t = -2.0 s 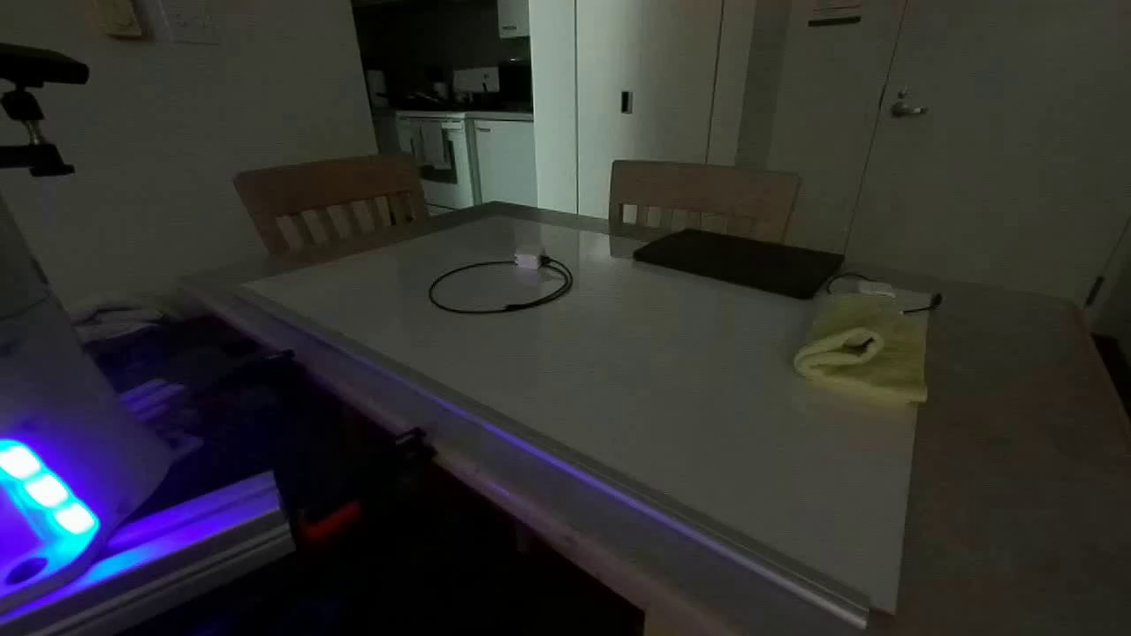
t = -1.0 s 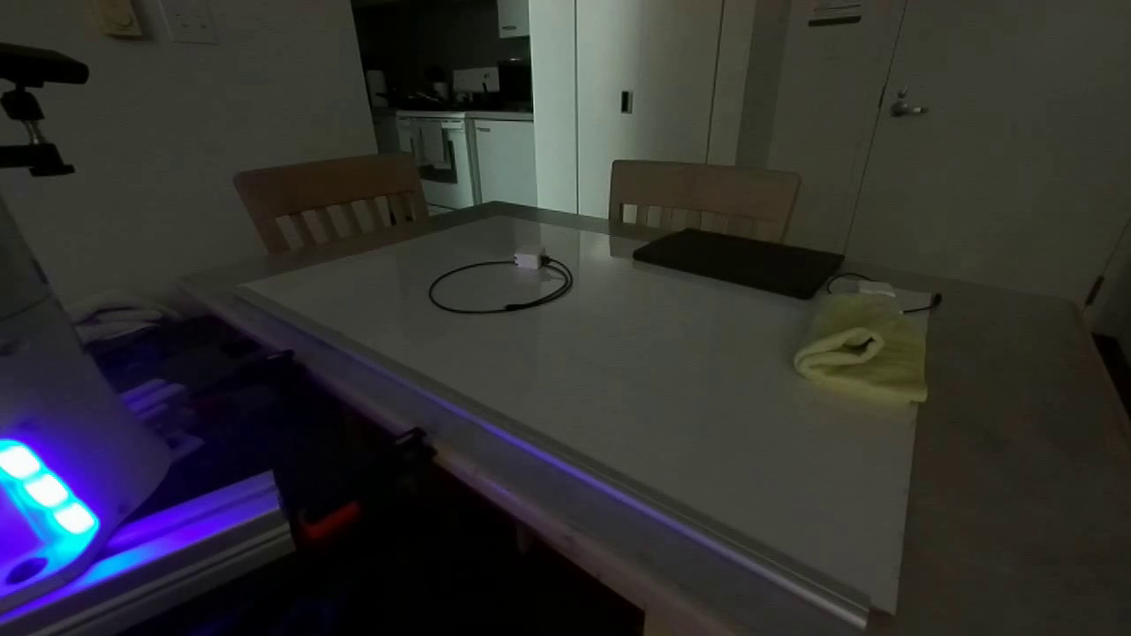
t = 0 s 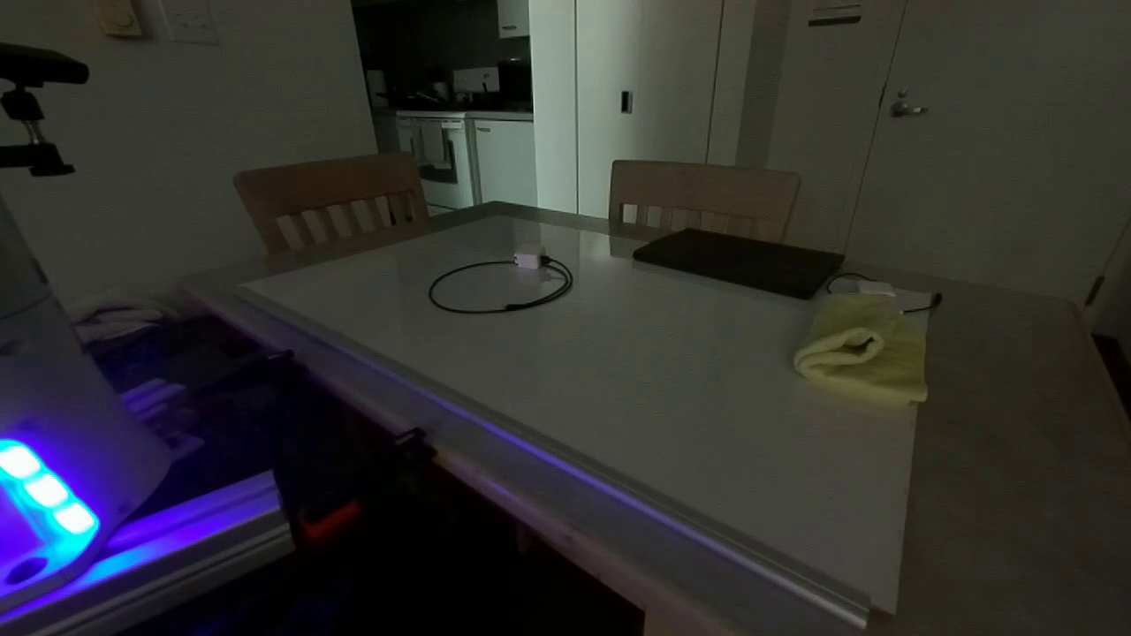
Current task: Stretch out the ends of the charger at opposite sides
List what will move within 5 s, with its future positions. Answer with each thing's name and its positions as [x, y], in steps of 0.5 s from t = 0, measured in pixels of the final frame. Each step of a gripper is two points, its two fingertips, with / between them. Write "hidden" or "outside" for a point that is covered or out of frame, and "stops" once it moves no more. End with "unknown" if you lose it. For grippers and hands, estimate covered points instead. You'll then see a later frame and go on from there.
gripper: outside [519, 6]/outside [536, 86]/[449, 64] [537, 86]/[448, 64] [527, 125]/[445, 107] [522, 159]/[455, 148] [522, 180]/[472, 173] [525, 186]/[478, 182] [516, 210]/[488, 220] [525, 225]/[503, 237] [541, 235]/[520, 248]

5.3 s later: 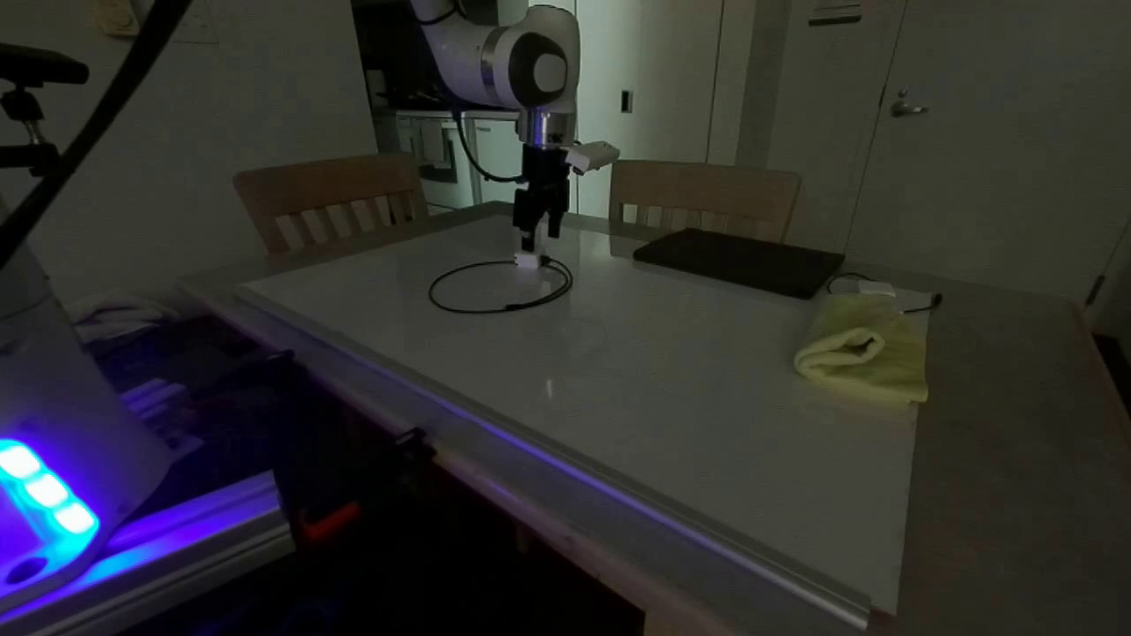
white charger with black cable: [512, 277] [512, 277] [512, 277] [512, 277] [512, 278] [512, 279] [517, 279] [525, 278] [528, 277] [543, 279] [549, 282]
gripper: [552, 237]/[531, 250] [553, 245]/[529, 256] [543, 247]/[518, 257] [542, 248]/[518, 258] [544, 249]/[519, 262] [538, 253]/[520, 264] [537, 256]/[524, 265] [566, 250]/[550, 260] [580, 244]/[562, 254] [625, 250]/[601, 261] [645, 252]/[618, 263]

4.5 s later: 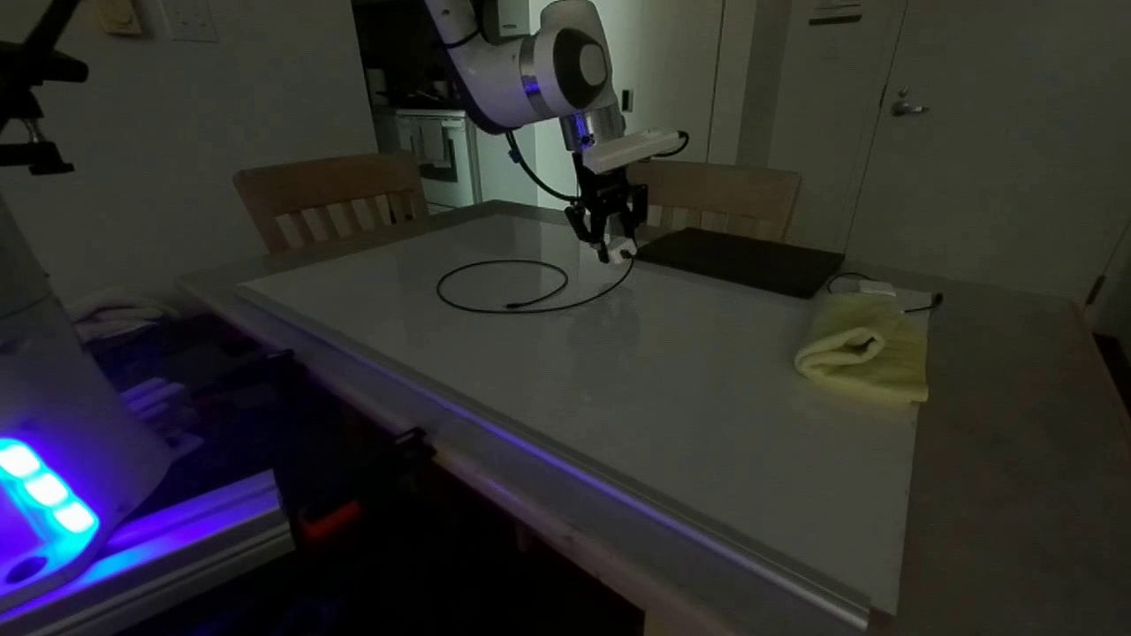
white charger with black cable: [544, 279] [549, 282] [554, 286] [555, 288] [558, 294] [566, 301] [574, 308] [581, 315] [588, 322] stops
gripper: [628, 250]/[605, 261] [646, 253]/[619, 263] [670, 264]/[639, 273] [674, 267]/[643, 276] [690, 287]/[660, 293] [702, 296]/[674, 300] [740, 346]/[716, 338] [734, 360]/[716, 337] [733, 331]/[699, 312] [694, 265]/[648, 261] [624, 272]/[575, 264]

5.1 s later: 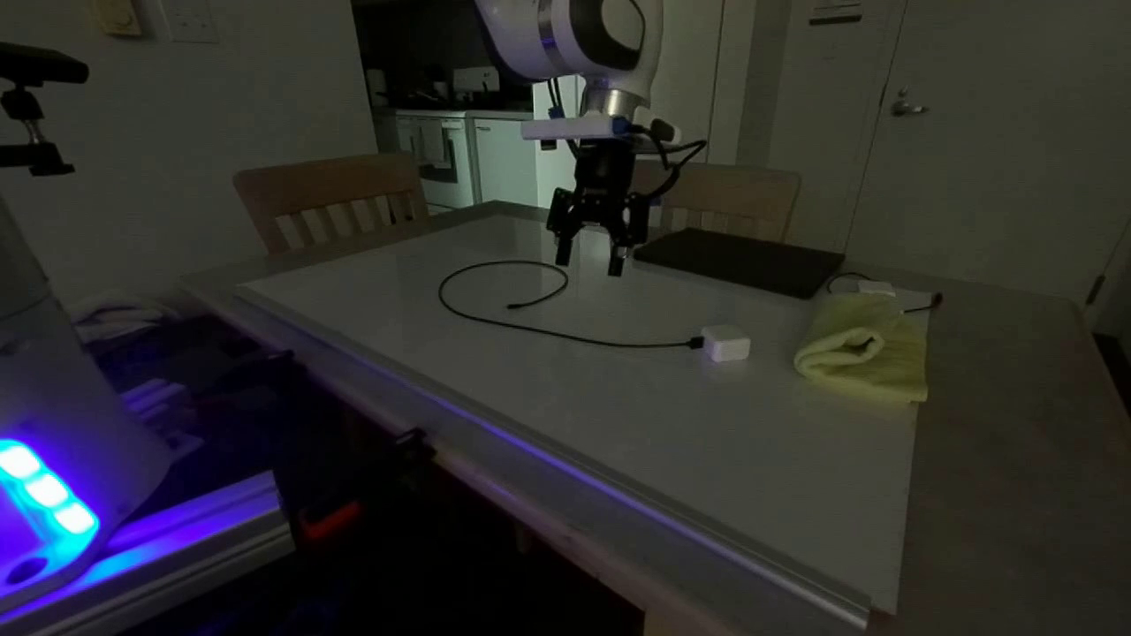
gripper: [615, 276]/[565, 267] [588, 288]/[538, 278] [558, 301]/[515, 289] [527, 304]/[496, 288] [530, 313]/[503, 293] [542, 312]/[513, 294] [541, 310]/[524, 300] [533, 305]/[531, 304] [518, 298]/[516, 298] stops

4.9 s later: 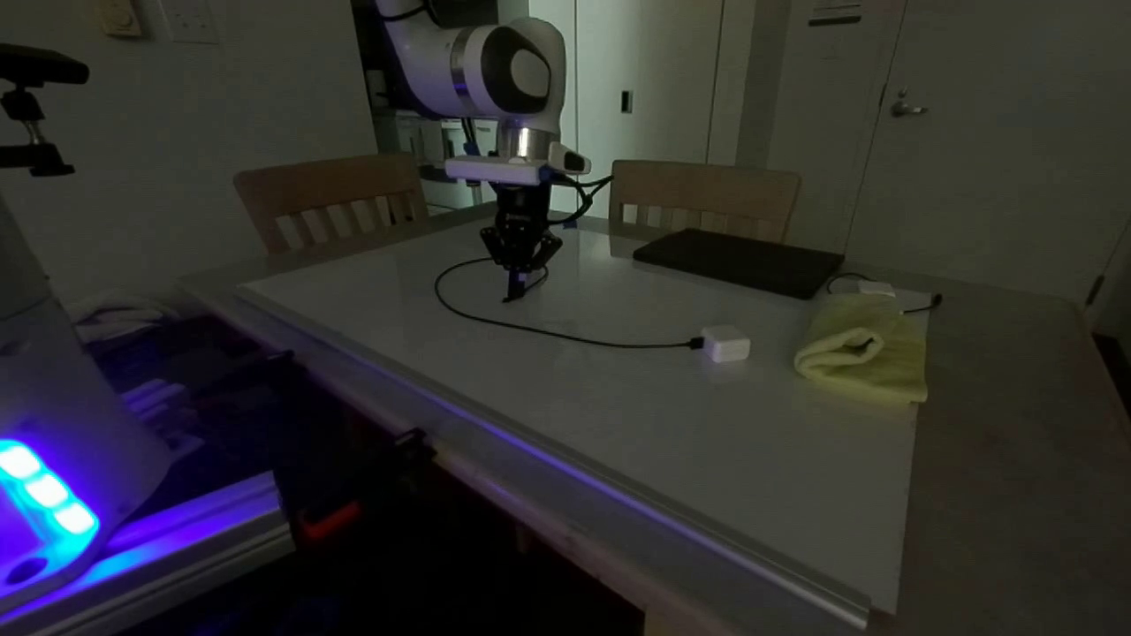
white charger with black cable: [587, 322] [583, 320] [579, 320] [573, 319] [559, 318] [552, 318] [545, 318] [539, 317] [534, 316] stops
gripper: [518, 295]/[516, 295] [525, 266]/[523, 266] [526, 264]/[524, 264] [513, 251]/[512, 251] [488, 254]/[487, 254] [482, 251]/[481, 251] [464, 252]/[463, 252] [460, 252]/[459, 253] [438, 249]/[438, 249] [436, 246]/[436, 246] [415, 237]/[415, 237]

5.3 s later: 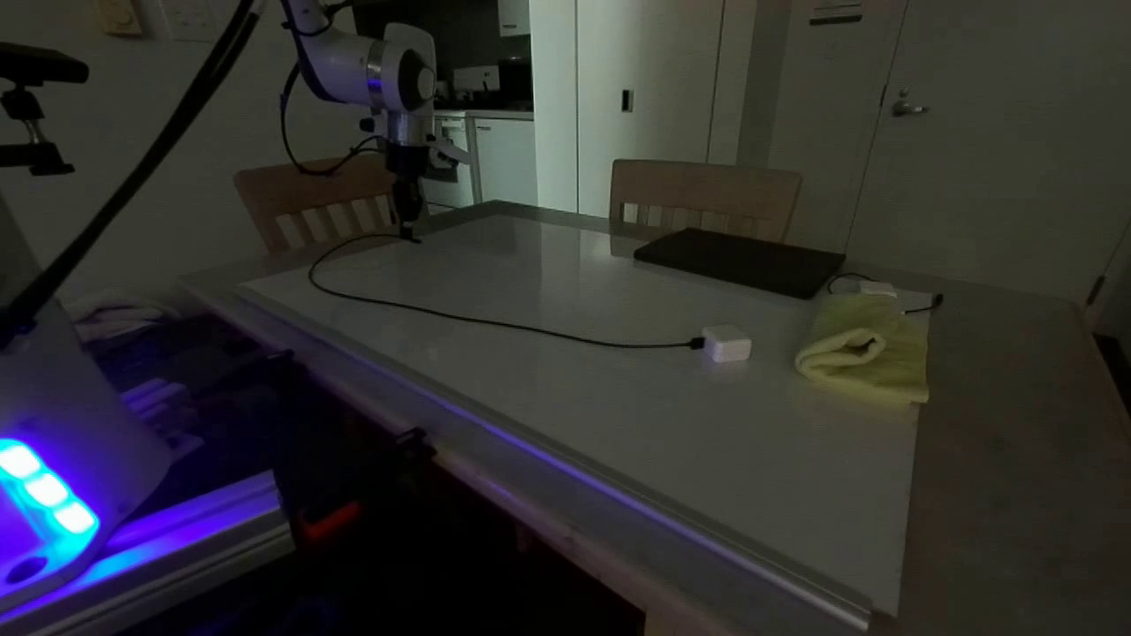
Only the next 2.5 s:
gripper: [406, 237]/[407, 237] [409, 227]/[409, 228] [390, 222]/[390, 223] [372, 215]/[372, 216] [352, 202]/[360, 211] [389, 196]/[406, 215]

